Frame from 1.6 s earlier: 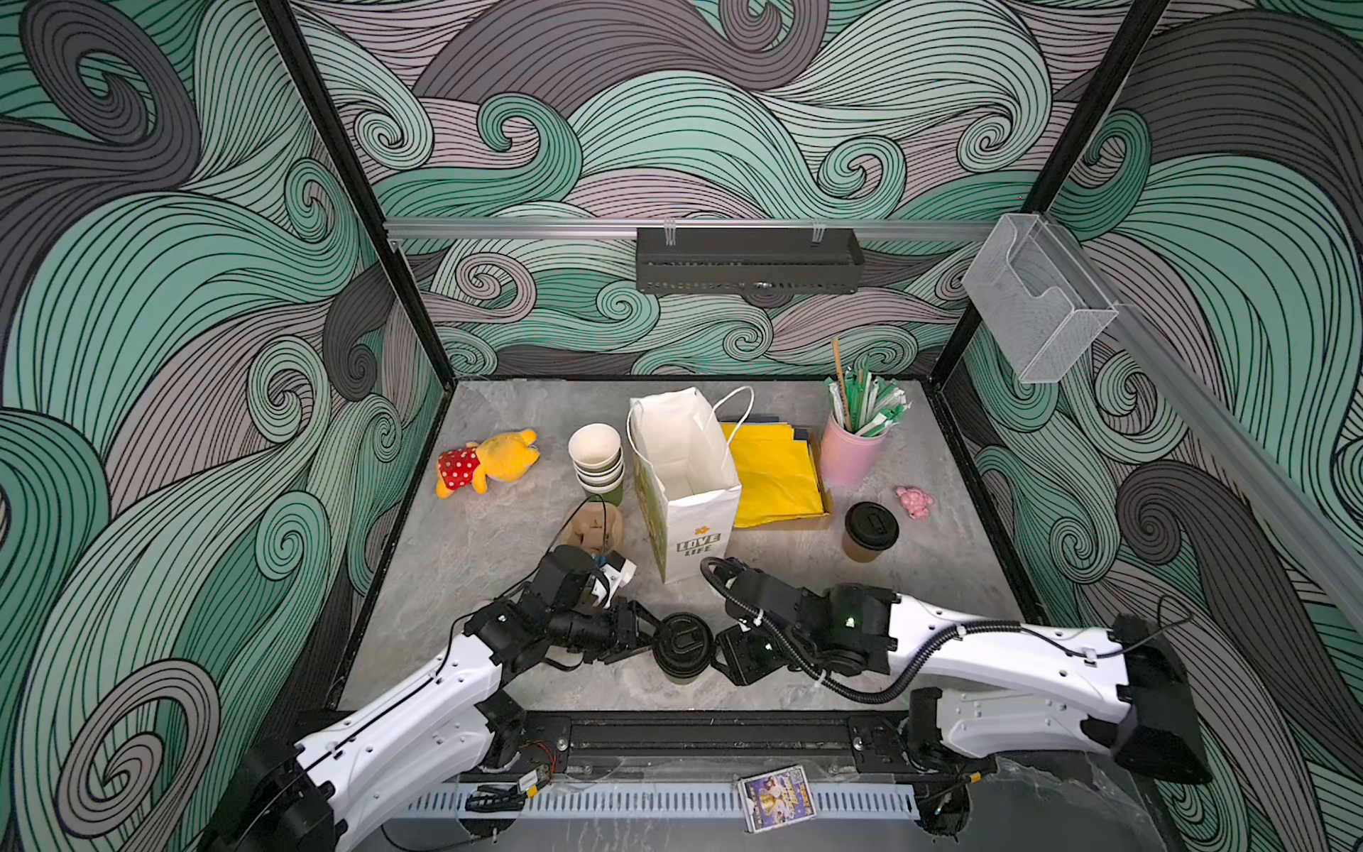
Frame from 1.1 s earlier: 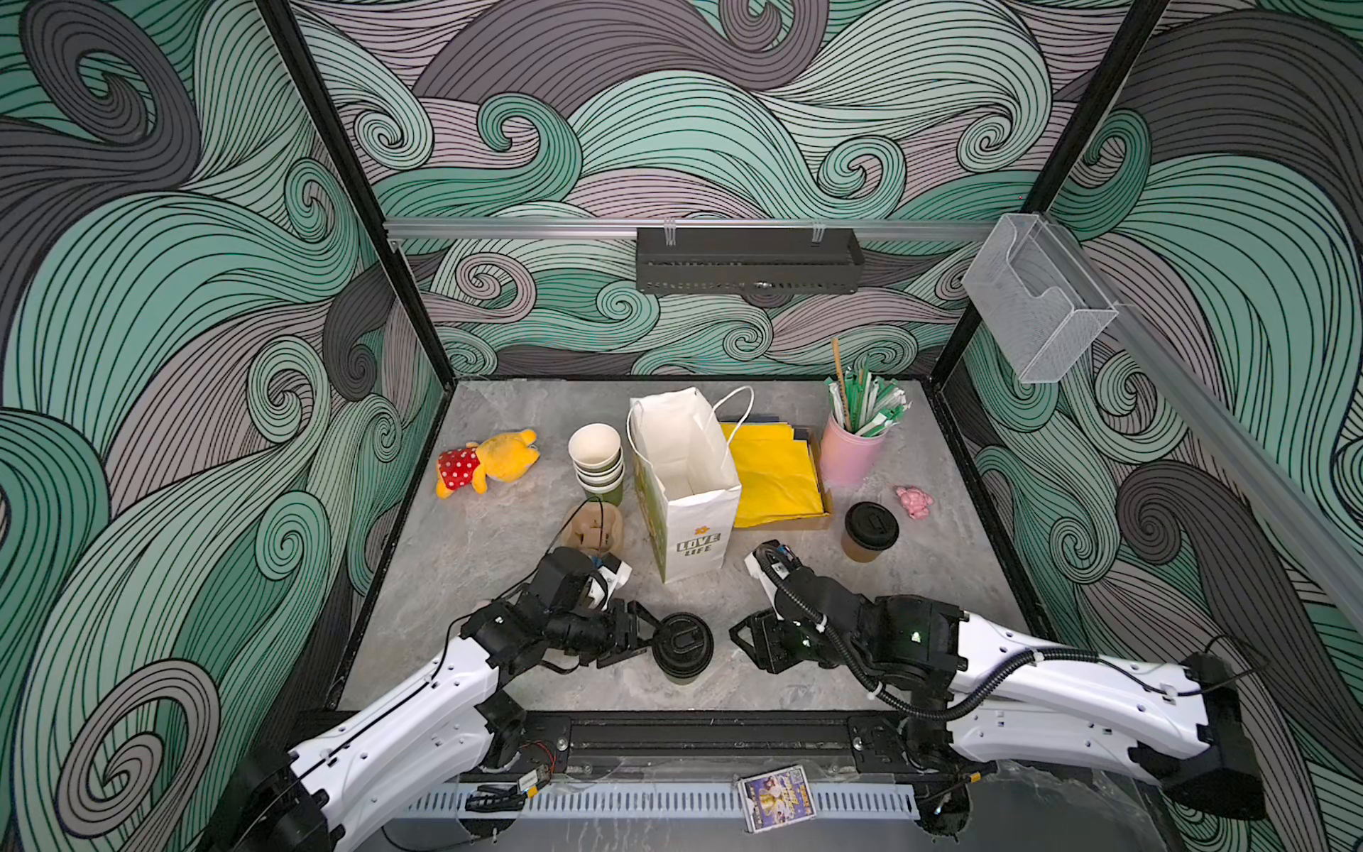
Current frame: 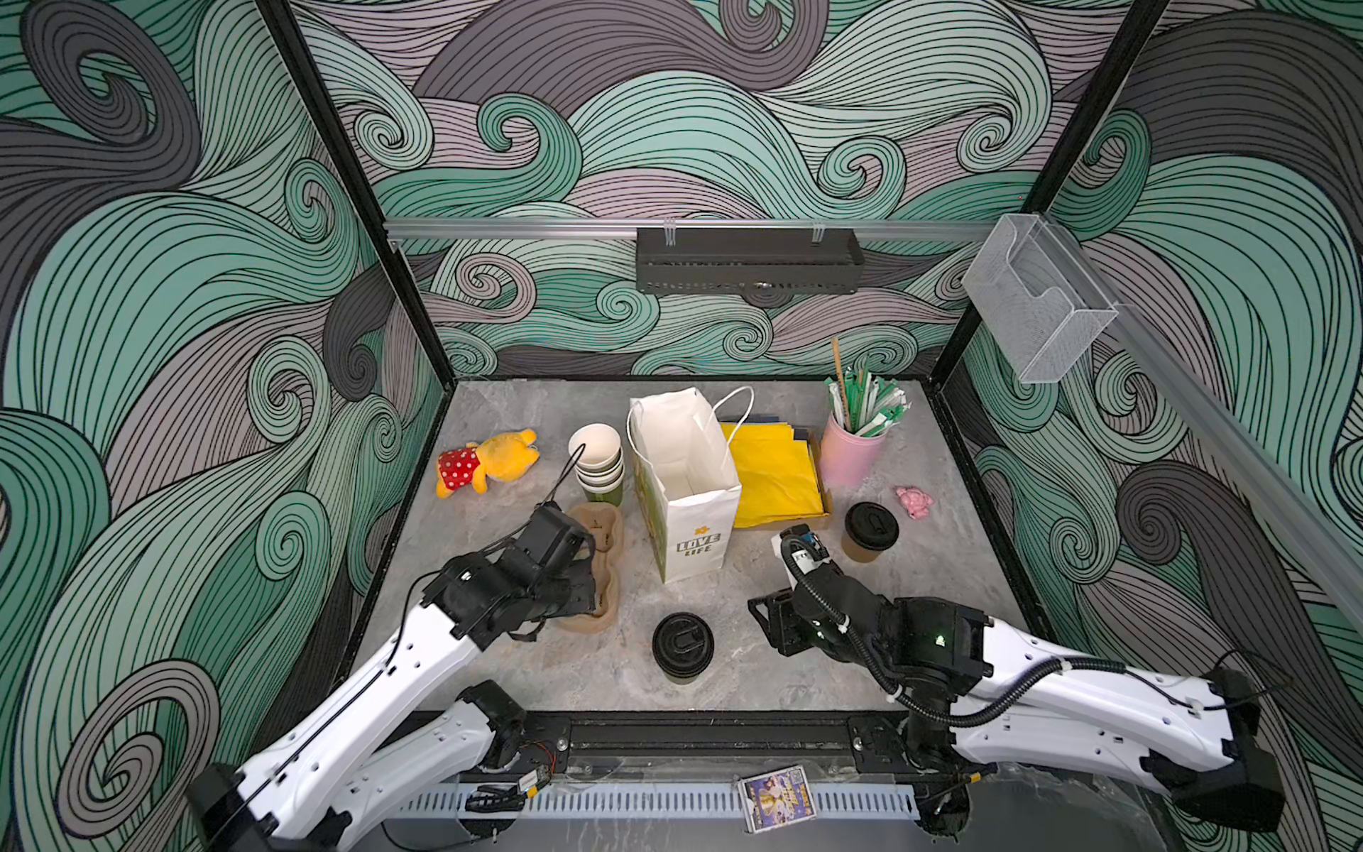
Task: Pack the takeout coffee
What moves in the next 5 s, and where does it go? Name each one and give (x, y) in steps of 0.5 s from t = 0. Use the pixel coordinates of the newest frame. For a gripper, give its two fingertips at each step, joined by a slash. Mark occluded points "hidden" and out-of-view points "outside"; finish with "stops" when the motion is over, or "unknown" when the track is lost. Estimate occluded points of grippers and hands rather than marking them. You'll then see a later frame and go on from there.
robot's left gripper: (561, 590)/(594, 585) (572, 556)/(601, 551) (579, 550)/(604, 547) (577, 553)/(601, 550) (576, 556)/(599, 554) (576, 556)/(595, 555) (575, 559)/(596, 558) (578, 559)/(594, 557) (575, 557)/(590, 556) (568, 556)/(583, 555) (548, 579)/(565, 576)

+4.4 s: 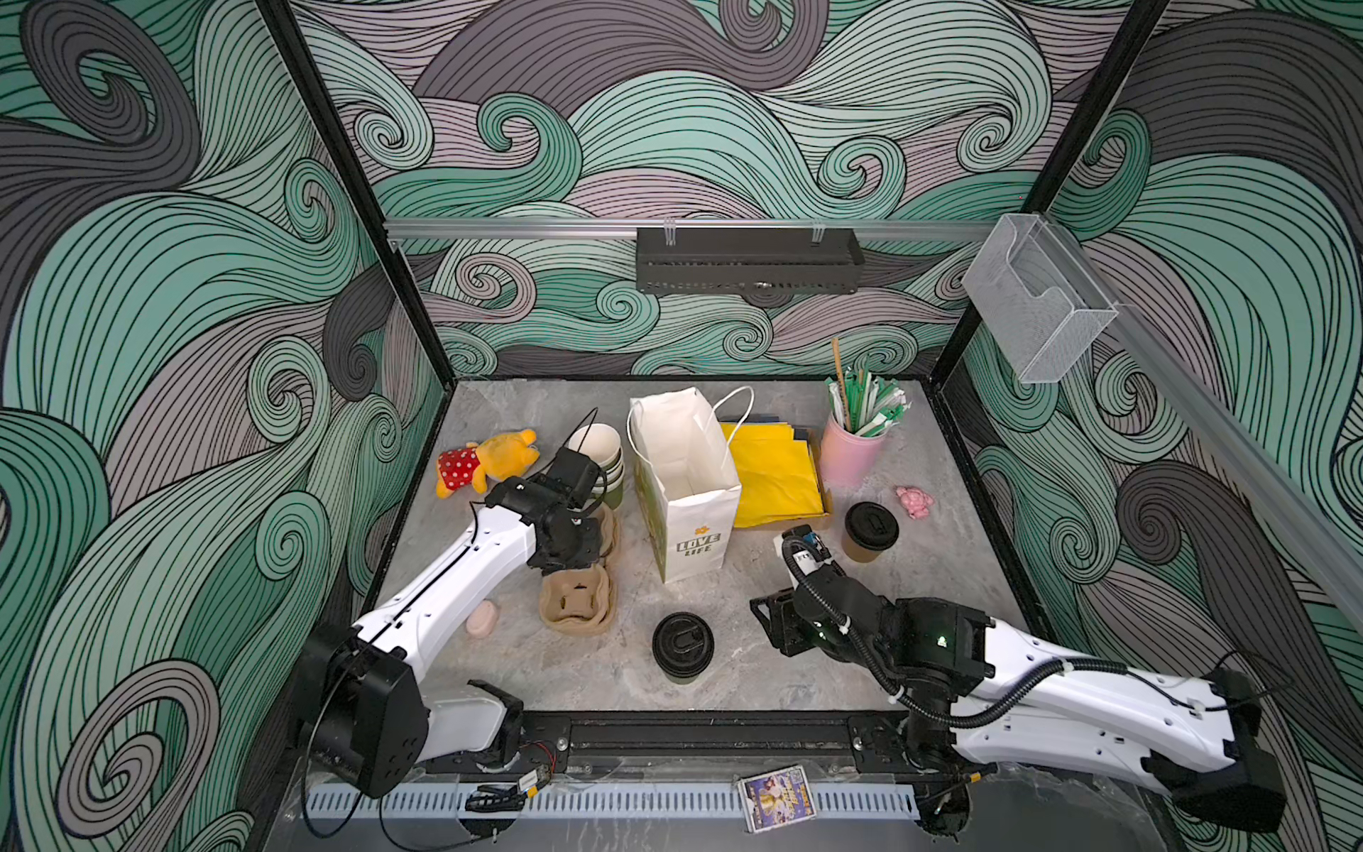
brown pulp cup carrier: (579, 569) (564, 577) (564, 592) (590, 567) (639, 509) (665, 464) (688, 426) (688, 419) (683, 417) (678, 428) (680, 433)
robot's left gripper: (570, 559)/(585, 558) (552, 572)/(569, 570) (545, 600)/(562, 594) (570, 572)/(588, 568) (628, 499)/(647, 498) (662, 448)/(682, 449) (676, 418)/(695, 417) (677, 410)/(695, 408) (671, 409)/(689, 405) (670, 415)/(687, 411) (675, 435)/(691, 428)
robot's right gripper: (751, 605)/(776, 597) (754, 605)/(779, 597) (757, 602)/(782, 595) (778, 578)/(806, 570) (775, 526)/(804, 518) (740, 460)/(771, 453) (727, 426)/(748, 423) (730, 420)/(733, 420) (731, 425)/(732, 425) (718, 444)/(720, 443) (738, 438)/(766, 435)

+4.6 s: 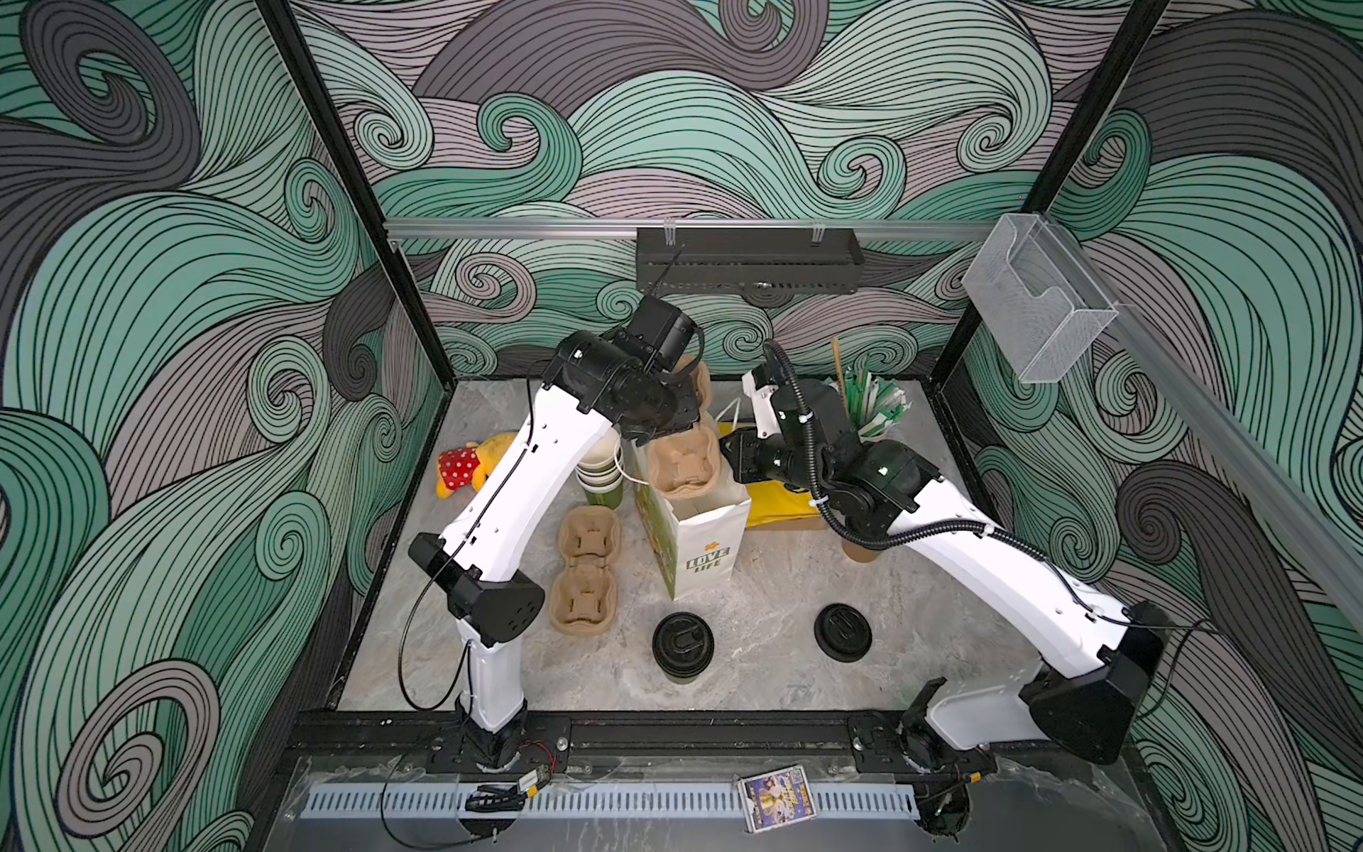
robot's left gripper: (671, 423)/(687, 418) (676, 434)/(692, 428) (678, 430)/(694, 423) (677, 430)/(693, 422) (677, 432)/(693, 425) (675, 436)/(690, 427) (664, 436)/(680, 428) (669, 431)/(685, 423) (671, 432)/(686, 424) (669, 436)/(685, 427) (673, 450)/(687, 440)
robot's right gripper: (718, 444)/(728, 443) (740, 446)/(771, 441) (756, 468)/(787, 460) (768, 488)/(798, 478) (768, 491)/(798, 481) (755, 481)/(789, 475) (752, 485)/(780, 481) (740, 484)/(762, 481) (740, 480)/(753, 479) (740, 477)/(742, 476) (725, 483)/(735, 482)

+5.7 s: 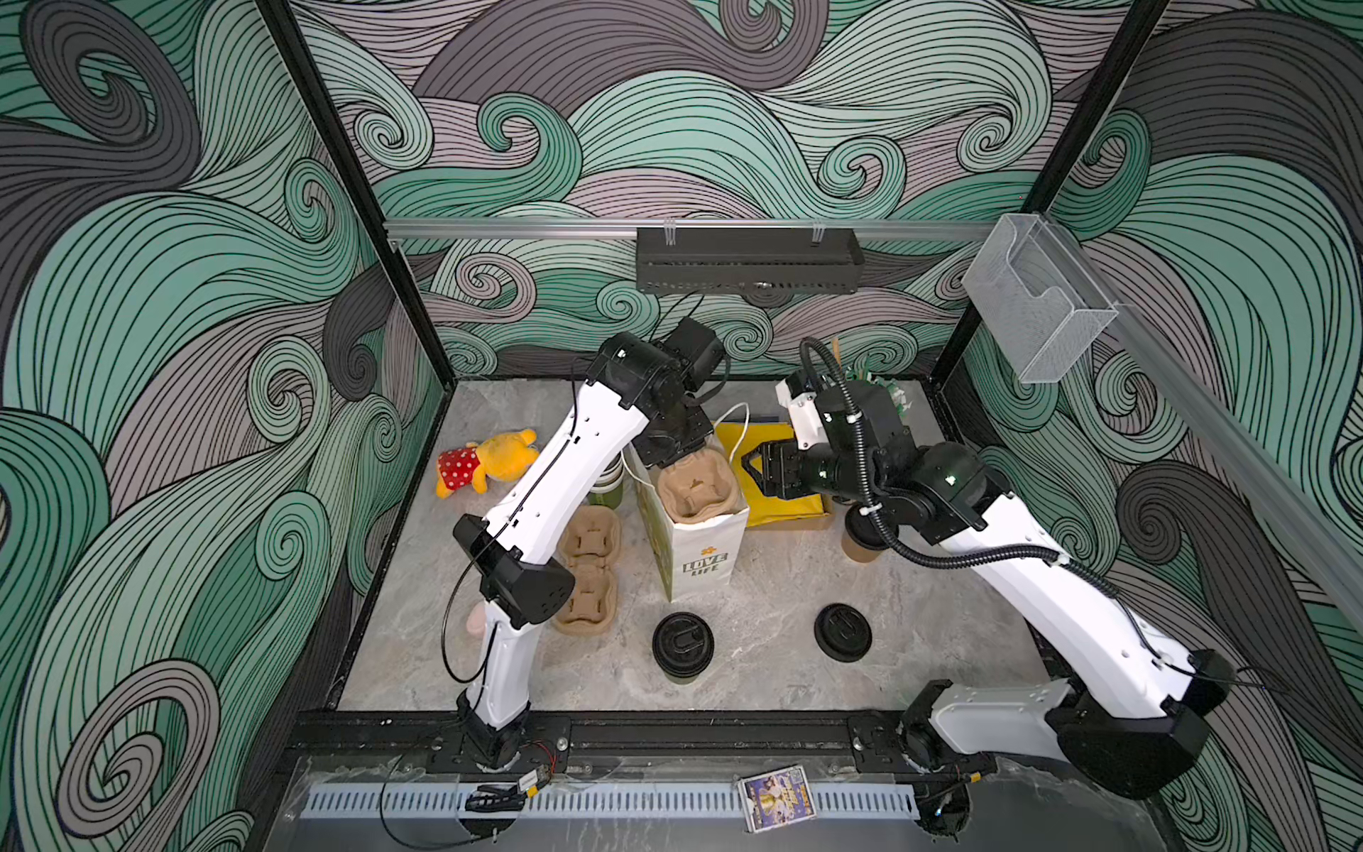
robot's right gripper: (744, 462)/(778, 456) (729, 443)/(758, 441) (737, 446)/(738, 446) (737, 446)/(738, 446) (732, 454)/(733, 454) (725, 456)/(726, 456) (729, 456)/(730, 456) stops

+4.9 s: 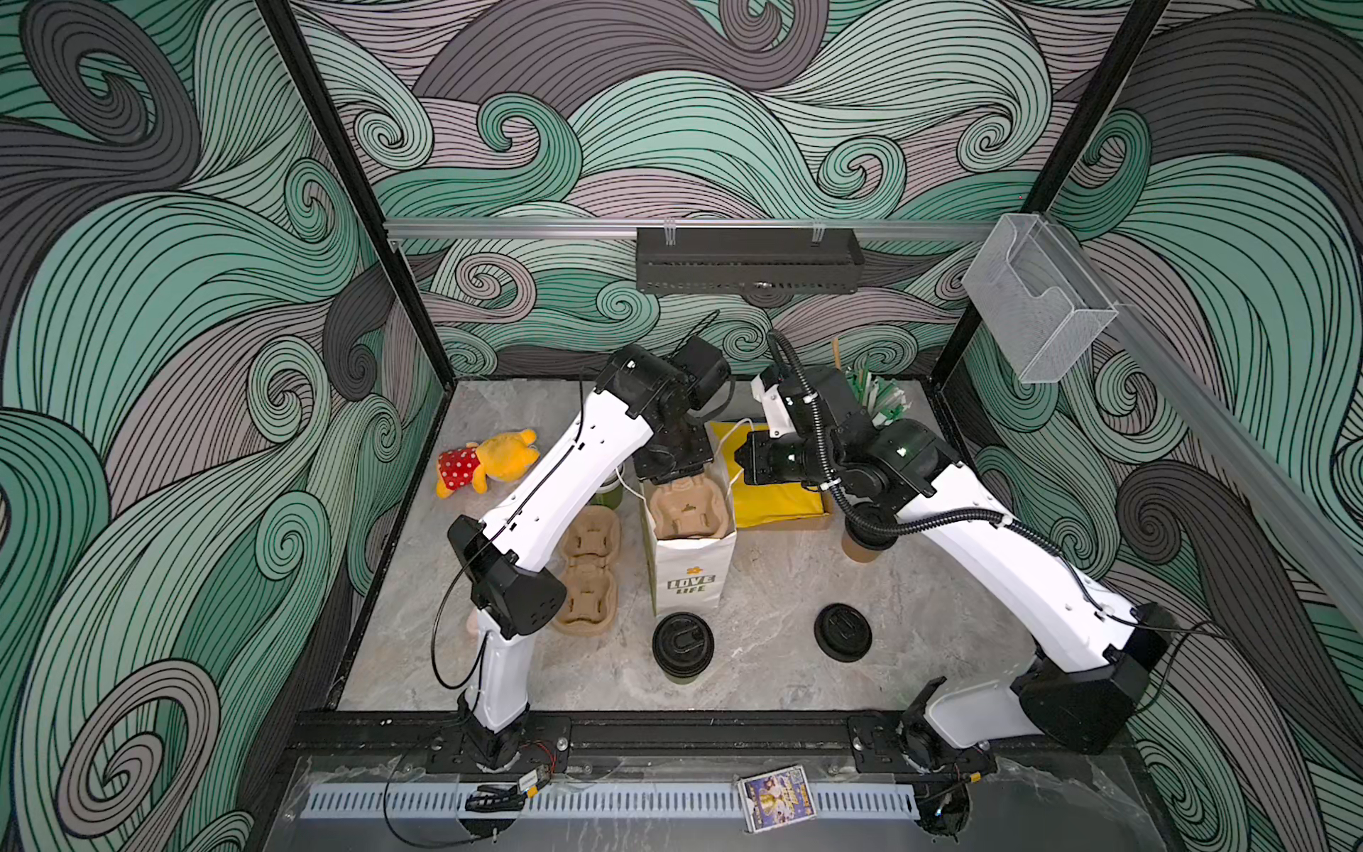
robot's right gripper: (735, 456)/(738, 456) (725, 457)/(749, 455) (770, 415)/(798, 408) (721, 425)/(745, 420) (714, 433)/(737, 429) (707, 436)/(731, 431) (702, 427)/(726, 422) (700, 422)/(725, 416) (702, 413)/(729, 406) (741, 386)/(773, 377) (756, 403)/(790, 393)

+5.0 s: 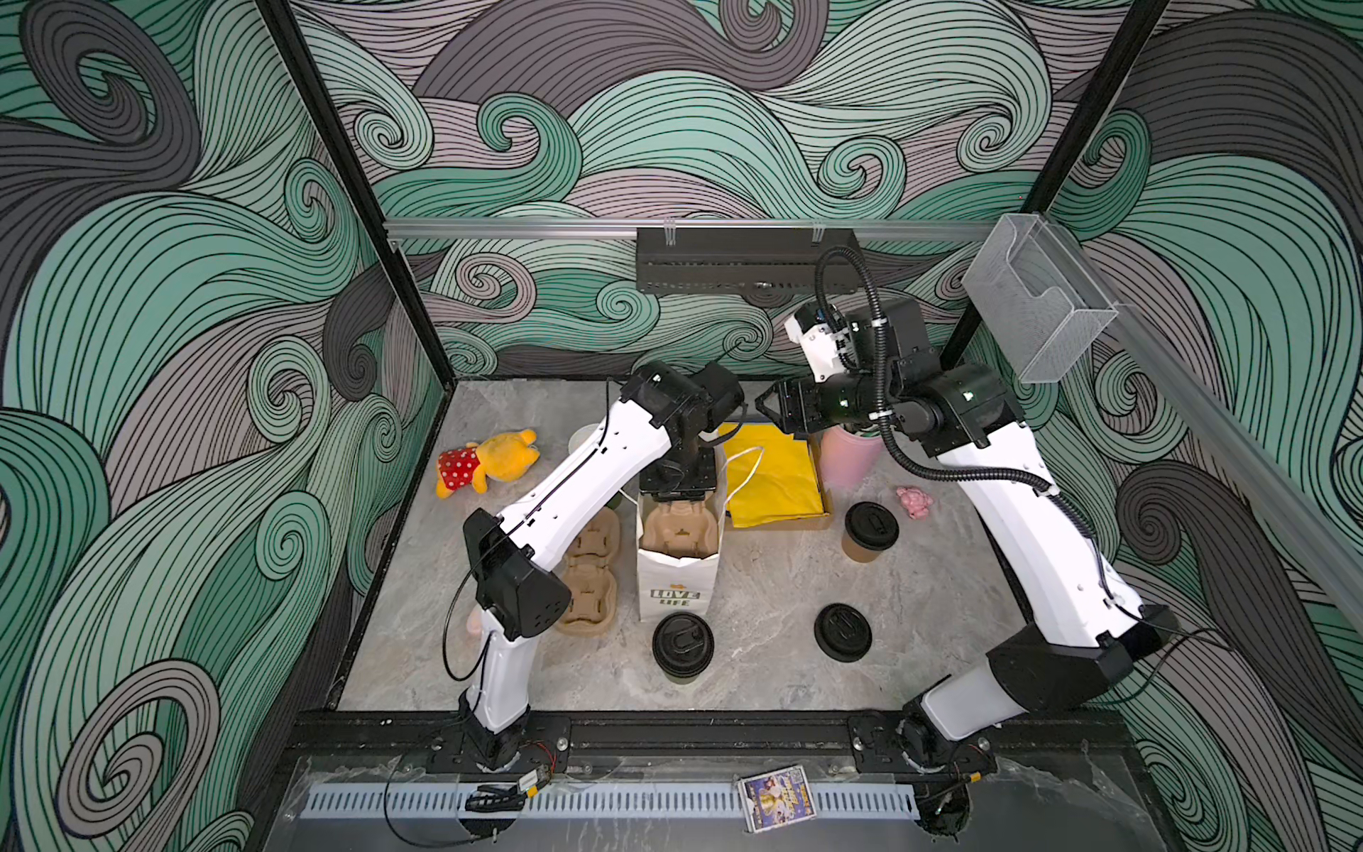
brown pulp cup carrier: (679, 503) (676, 507) (669, 522) (667, 531) stops
robot's left gripper: (673, 502)/(690, 501) (668, 510)/(684, 510) (658, 525)/(674, 527) (655, 534)/(671, 535) (658, 536)/(673, 537) (645, 531)/(675, 532) (644, 511)/(689, 511) (662, 437)/(721, 429) (557, 487)/(618, 466) (597, 501)/(627, 488) (623, 489)/(630, 485)
robot's right gripper: (757, 404)/(792, 394) (771, 412)/(807, 403) (780, 420)/(816, 411) (783, 421)/(820, 413) (785, 422)/(822, 414) (785, 422)/(822, 414) (784, 424)/(822, 417) (757, 460)/(799, 452) (702, 507)/(756, 503) (706, 505)/(728, 504) (713, 486)/(714, 485)

